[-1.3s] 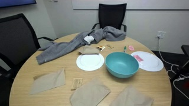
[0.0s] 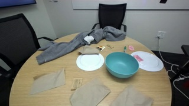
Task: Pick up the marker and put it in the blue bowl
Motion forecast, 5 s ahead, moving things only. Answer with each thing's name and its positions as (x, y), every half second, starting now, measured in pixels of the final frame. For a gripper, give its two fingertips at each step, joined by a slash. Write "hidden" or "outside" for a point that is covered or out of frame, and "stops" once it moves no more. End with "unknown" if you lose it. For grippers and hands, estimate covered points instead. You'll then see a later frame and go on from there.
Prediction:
green-capped marker: (125, 50) (125, 50) (125, 50) (125, 50) (125, 50) (125, 50) (124, 50) (123, 50) (123, 47) (124, 39) (129, 29)
gripper: (161, 3)/outside (144, 16)/(130, 14) (137, 28)/(121, 27) (134, 37)/(120, 35) (135, 43)/(122, 41) (132, 46)/(120, 44) (130, 49)/(120, 47) (127, 50)/(121, 49) (124, 50)/(122, 50) (124, 38)/(122, 37) (128, 28)/(126, 28)

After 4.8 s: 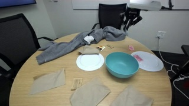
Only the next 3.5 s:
green-capped marker: (126, 30) (133, 29) (133, 34) (130, 45) (126, 55) (118, 67) (121, 66) (120, 67)
gripper: (126, 30)/(124, 30) (131, 27)/(129, 27) (130, 33)/(128, 33) (126, 43)/(124, 44) (124, 52)/(122, 53) (126, 51)/(118, 55) (129, 37)/(117, 41) (136, 23)/(125, 27)

